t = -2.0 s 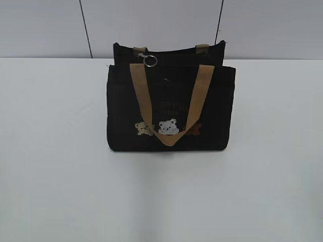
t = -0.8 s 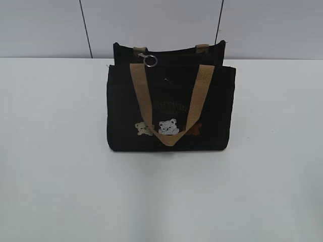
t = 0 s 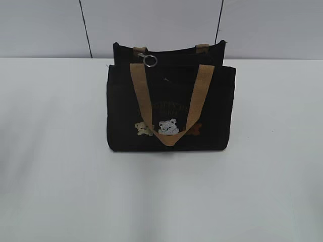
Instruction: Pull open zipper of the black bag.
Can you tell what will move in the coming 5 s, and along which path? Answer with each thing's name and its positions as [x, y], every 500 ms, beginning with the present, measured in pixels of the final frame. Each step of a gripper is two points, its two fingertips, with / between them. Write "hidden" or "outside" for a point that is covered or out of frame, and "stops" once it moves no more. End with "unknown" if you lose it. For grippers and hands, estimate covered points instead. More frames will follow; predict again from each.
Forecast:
robot's left gripper: outside [52, 51]/[71, 62] [94, 57]/[101, 70] [123, 58]/[127, 71] [129, 65]/[130, 68] [130, 68]/[130, 68] stops
robot's right gripper: outside outside outside outside outside outside outside outside outside [236, 57]/[252, 41] [165, 60]/[175, 42]

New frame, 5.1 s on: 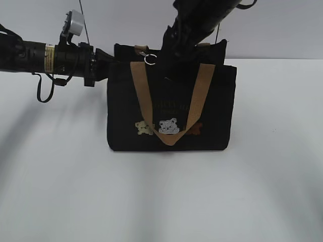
metal ring zipper pull: [150, 58] [149, 58] [149, 58] [149, 58] [150, 59] [150, 59] [151, 59] [153, 57] [155, 57] [158, 58] [163, 59]
robot's right gripper: [160, 64]/[169, 45] [143, 69]/[150, 49] [143, 69]/[149, 53] [145, 67]/[150, 53] [146, 69]/[151, 55] [147, 68]/[150, 58] [148, 68]/[151, 59] [153, 67]/[156, 57] [157, 68]/[161, 58] [160, 69]/[164, 60] [169, 70]/[173, 62]

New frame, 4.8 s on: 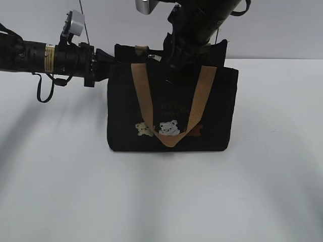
metal ring zipper pull: [159, 59] [169, 58] [205, 53] [227, 50] [228, 54] [218, 63] stops
robot's left gripper: [130, 69]/[130, 69] [131, 69]/[131, 69] [131, 69]/[131, 69] [131, 69]/[131, 69] [131, 69]/[131, 69] [130, 62]/[132, 67] [105, 31]/[115, 35] outside outside outside outside
robot's right gripper: [165, 70]/[169, 61] [175, 66]/[180, 57] [214, 60]/[220, 53] [238, 53]/[244, 46] [237, 53]/[244, 46] [226, 55]/[242, 44] [235, 29]/[256, 20] [259, 9]/[285, 1] [263, 12]/[290, 4] outside outside

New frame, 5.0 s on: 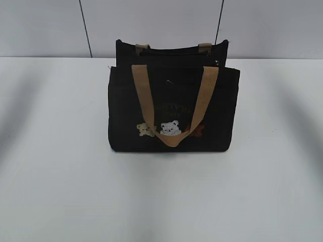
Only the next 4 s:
robot's left gripper: outside outside/[16, 46] outside outside stops

